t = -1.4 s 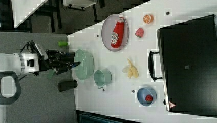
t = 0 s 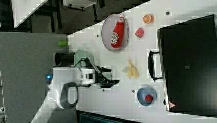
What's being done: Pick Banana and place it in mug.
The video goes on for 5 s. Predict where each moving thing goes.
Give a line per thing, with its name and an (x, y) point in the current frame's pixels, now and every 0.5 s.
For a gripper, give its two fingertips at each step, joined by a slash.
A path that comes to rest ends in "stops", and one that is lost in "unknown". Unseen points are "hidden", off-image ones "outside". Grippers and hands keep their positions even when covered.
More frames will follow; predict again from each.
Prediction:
peeled toy banana: (132, 70) (132, 70) (131, 69) (130, 67) (124, 67) (106, 70) (89, 74) (81, 81) (75, 87) (85, 85) (95, 82)
robot gripper: (120, 81)/(112, 70) (131, 78)/(123, 68) (136, 76)/(129, 68) (135, 72)/(130, 67) (128, 71)/(124, 67) (110, 75)/(105, 70) (92, 79)/(87, 73) (84, 85)/(79, 80) (78, 90)/(74, 85) (88, 89)/(84, 82) (99, 88)/(95, 80)

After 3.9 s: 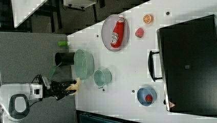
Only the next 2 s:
peeled toy banana: (74, 87) (84, 85) (94, 83) (100, 81) (101, 79)
robot gripper: (76, 90)/(72, 86) (87, 89)/(82, 83) (97, 88)/(93, 80) (98, 85)/(93, 76) (88, 83)/(82, 71)

